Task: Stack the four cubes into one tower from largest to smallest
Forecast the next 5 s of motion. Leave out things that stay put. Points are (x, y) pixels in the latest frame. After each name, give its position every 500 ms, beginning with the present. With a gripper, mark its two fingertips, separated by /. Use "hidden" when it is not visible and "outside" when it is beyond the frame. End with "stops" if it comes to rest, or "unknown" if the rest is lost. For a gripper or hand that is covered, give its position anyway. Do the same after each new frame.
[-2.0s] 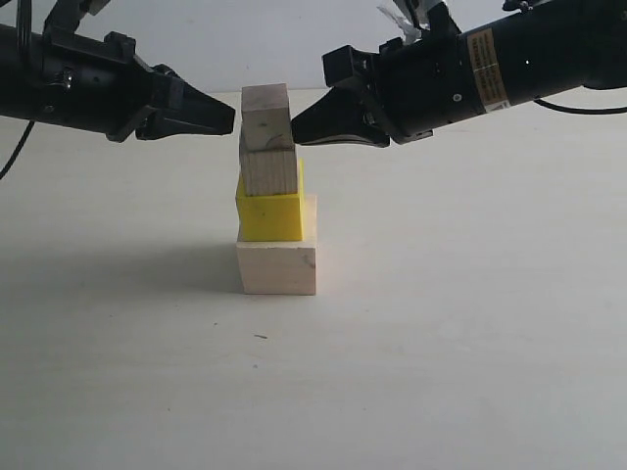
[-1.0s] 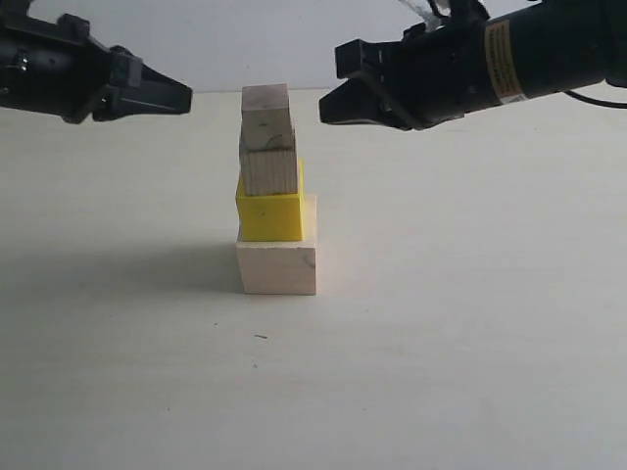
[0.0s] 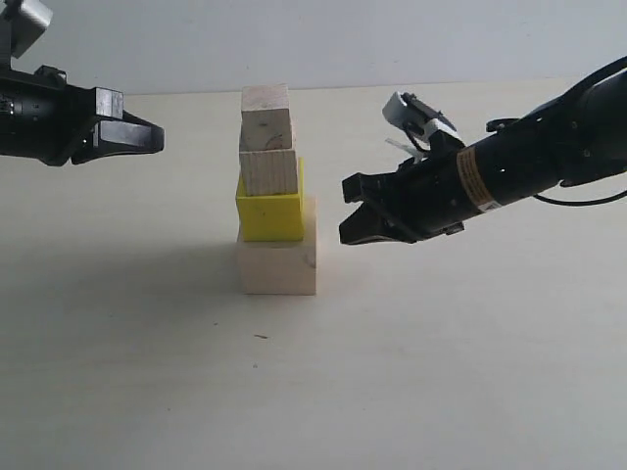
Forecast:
robot's left gripper: (167, 141)/(167, 141) (166, 146)/(167, 146) (143, 109)/(143, 109) outside outside outside outside outside outside outside outside
robot's right gripper: (340, 237)/(340, 237) (312, 231)/(312, 231) (371, 105)/(372, 105) outside outside stops

